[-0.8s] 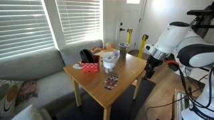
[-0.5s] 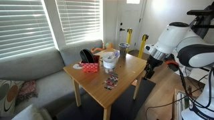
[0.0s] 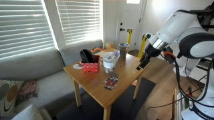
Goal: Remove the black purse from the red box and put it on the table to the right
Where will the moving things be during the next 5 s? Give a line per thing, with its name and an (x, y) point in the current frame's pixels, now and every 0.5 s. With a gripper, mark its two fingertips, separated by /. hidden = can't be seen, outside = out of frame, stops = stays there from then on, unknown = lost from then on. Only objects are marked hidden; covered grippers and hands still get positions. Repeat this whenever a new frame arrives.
gripper: (140, 62)/(138, 69) (136, 48)/(132, 52) (133, 44)/(129, 49) (118, 36)/(115, 42) (106, 42)/(104, 48) (106, 43)/(102, 48) (103, 47)/(96, 51) (103, 46)/(96, 51) (103, 46)/(96, 51) (102, 47)/(95, 52) (96, 48)/(89, 52)

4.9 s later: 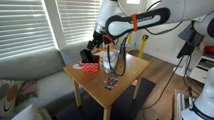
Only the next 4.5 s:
black purse: (88, 58) (86, 54) (84, 51) (84, 48) (102, 45) (122, 43) (140, 44) (141, 48) (136, 55) (131, 59)
red woven box: (91, 64) (89, 64) (87, 64) stops
gripper: (97, 48)/(90, 52) (91, 50)/(84, 54) (88, 51)/(85, 53) (87, 42)/(86, 42) (103, 28)/(102, 29) (125, 38)/(124, 38) (145, 36)/(144, 37) (142, 41)/(142, 41) (136, 49)/(135, 50) (132, 49)/(131, 52)

